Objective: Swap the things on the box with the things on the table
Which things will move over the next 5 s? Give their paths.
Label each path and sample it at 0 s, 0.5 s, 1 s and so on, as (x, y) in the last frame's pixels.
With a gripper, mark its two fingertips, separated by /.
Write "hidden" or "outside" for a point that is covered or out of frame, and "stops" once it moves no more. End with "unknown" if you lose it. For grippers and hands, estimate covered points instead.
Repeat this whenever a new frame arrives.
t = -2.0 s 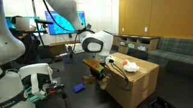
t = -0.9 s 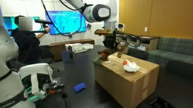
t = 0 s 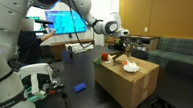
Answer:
brown plush animal: (122, 53) (124, 56) (126, 58) stops
red plush radish with green leaves: (101, 59) (101, 59) (101, 59) (101, 59) (101, 59) (101, 59) (101, 59) (101, 59) (100, 59) (98, 57) (94, 59)
gripper: (122, 54)/(121, 54) (127, 54)/(122, 54) (130, 50)/(121, 49) (121, 52)/(113, 52) (111, 53)/(105, 51) (106, 54)/(100, 52) (106, 56)/(100, 54) (107, 57)/(101, 55) (106, 58)/(103, 57) (102, 55)/(100, 55) (99, 56)/(97, 56)

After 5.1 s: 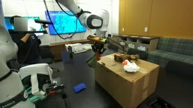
red plush radish with green leaves: (94, 59) (85, 72) (82, 82) (82, 90) (83, 91) (80, 92) stops
gripper: (98, 57)/(97, 57) (91, 69)/(89, 68) (88, 78)/(87, 76) (88, 86)/(86, 85) (91, 86)/(89, 85) (84, 87)/(83, 86) (81, 86)/(80, 83) (82, 84)/(79, 78) (81, 83)/(78, 78) (76, 81)/(72, 76) (74, 78)/(70, 74)

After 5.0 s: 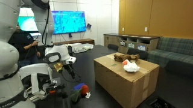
gripper: (74, 78)/(70, 74) (75, 82)/(72, 78) (79, 80)/(75, 76) (79, 80)/(75, 76) (78, 82)/(74, 78) (77, 84)/(73, 79) (76, 84)/(73, 79) (77, 85)/(73, 80) (78, 85)/(74, 80) (79, 84)/(75, 80) (81, 86)/(76, 81)

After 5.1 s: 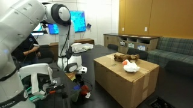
blue sponge: (79, 87) (79, 87) (79, 87) (79, 87) (79, 87) (80, 83) (80, 79) (83, 73) (90, 68) (97, 63) (104, 58)
gripper: (81, 86)/(77, 82) (81, 88)/(76, 83) (81, 88)/(76, 84) (82, 89)/(77, 85) (81, 88)/(78, 86) (81, 86)/(78, 84) (82, 80)/(79, 79) (86, 74)/(82, 73) (92, 69)/(88, 69) (100, 64)/(96, 64) (108, 59)/(103, 59)

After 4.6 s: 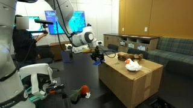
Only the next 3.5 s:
blue sponge: (99, 62) (105, 58) (107, 59) (109, 59) (111, 59) stops
gripper: (102, 63)/(97, 63) (108, 58)/(104, 59) (110, 60)/(106, 60) (112, 59)/(108, 59) (114, 59)/(109, 59) (117, 56)/(110, 57) (117, 47)/(110, 48) (111, 41)/(103, 43)

